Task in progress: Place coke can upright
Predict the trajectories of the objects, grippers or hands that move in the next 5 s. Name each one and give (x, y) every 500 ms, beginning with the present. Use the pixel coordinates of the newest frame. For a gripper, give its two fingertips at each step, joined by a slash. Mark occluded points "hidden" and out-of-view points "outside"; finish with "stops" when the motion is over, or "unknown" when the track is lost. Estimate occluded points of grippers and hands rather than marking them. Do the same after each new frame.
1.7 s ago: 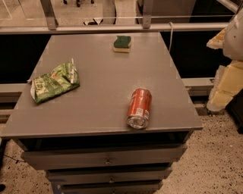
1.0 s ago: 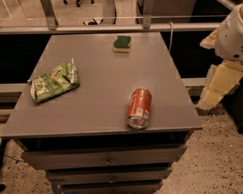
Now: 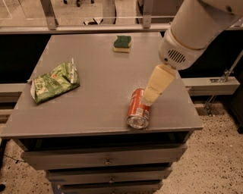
robot gripper: (145, 103)/(164, 63) (137, 98)/(168, 67) (130, 93)/(173, 72) (121, 86)/(176, 76) (117, 81)/(178, 78) (115, 79)/(176, 78) (110, 77)/(171, 80) (105, 78)/(165, 85) (104, 86)/(164, 95) (102, 93)/(162, 103) (104, 96)/(162, 106)

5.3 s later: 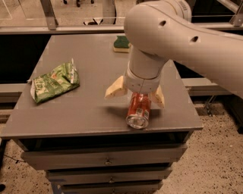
red coke can: (139, 108) (141, 105) (144, 97) (148, 88) (150, 78) (152, 66) (154, 55) (161, 52) (167, 50) (162, 52) (159, 51)
robot gripper: (106, 97)/(163, 108) (116, 98)/(160, 106) (125, 90)/(161, 96) (133, 82)/(162, 87) (139, 71)/(160, 76) (142, 57)/(158, 64) (145, 43)/(156, 52) (153, 40)/(163, 49) (160, 39)/(169, 45) (154, 44)/(163, 43) (150, 44)/(159, 42)

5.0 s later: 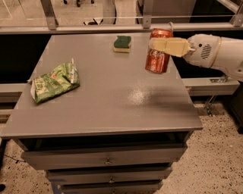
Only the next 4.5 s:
red coke can: (159, 51) (157, 53) (151, 58) (149, 64) (149, 68) (149, 70) (148, 71) (150, 73) (151, 74) (152, 75)
robot gripper: (150, 44)/(159, 42) (147, 48)/(157, 42) (143, 59)/(153, 44) (140, 70)/(151, 48) (140, 75)/(151, 52) (140, 75)/(151, 54) (140, 75)/(151, 56) (142, 78)/(153, 57) (145, 84)/(157, 55) (148, 89)/(160, 53)

